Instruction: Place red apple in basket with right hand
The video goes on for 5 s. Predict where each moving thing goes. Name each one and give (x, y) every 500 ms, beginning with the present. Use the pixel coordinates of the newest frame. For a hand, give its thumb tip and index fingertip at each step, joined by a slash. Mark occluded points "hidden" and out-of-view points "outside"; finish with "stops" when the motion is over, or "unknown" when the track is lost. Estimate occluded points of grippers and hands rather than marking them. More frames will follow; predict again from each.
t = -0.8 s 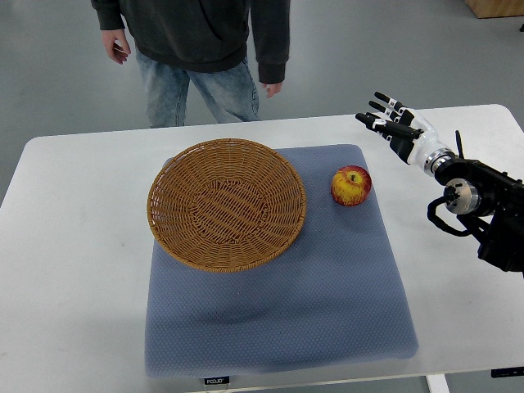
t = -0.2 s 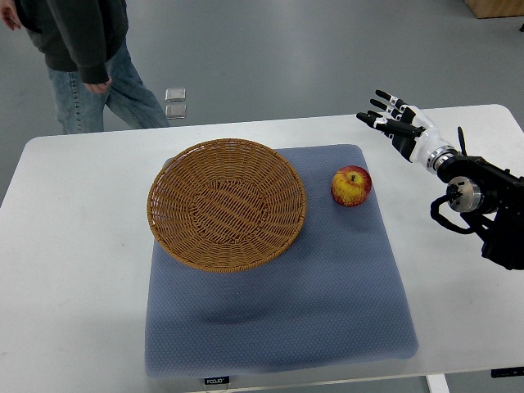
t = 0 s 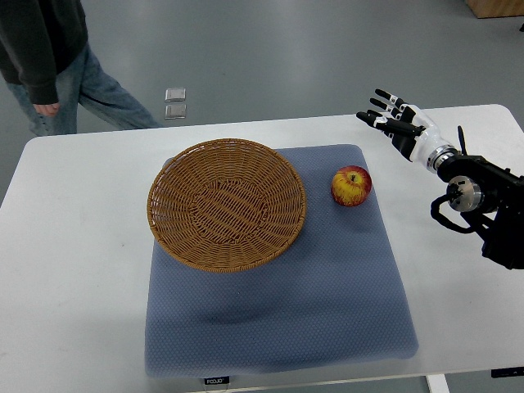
red apple: (351, 186) (351, 186) (351, 186) (351, 186) (351, 186) (352, 187) (352, 187) (349, 169) (299, 163) (218, 172) (222, 184)
white and black robot hand: (357, 115)/(371, 101) (350, 117)/(360, 110) (337, 137)/(352, 126) (345, 161)/(339, 137) (352, 185)/(326, 149) (360, 207)/(321, 165) (358, 211)/(322, 176) (350, 191)/(322, 163) (302, 185)/(274, 162) (227, 193)/(191, 175) (233, 206)/(193, 185)

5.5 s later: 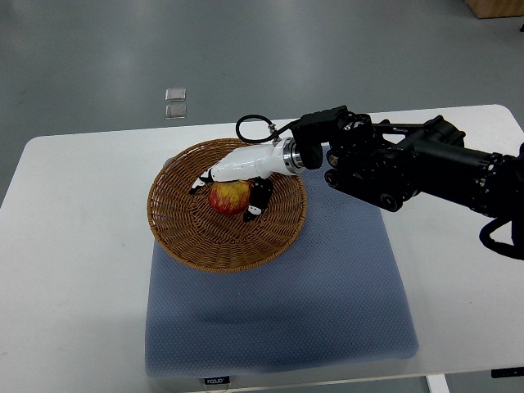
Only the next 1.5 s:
red apple: (229, 195) (243, 195) (244, 193) (244, 190)
white and black robot hand: (245, 219)/(191, 192) (217, 194)/(163, 152) (249, 99)/(267, 67) (330, 97)/(357, 84)

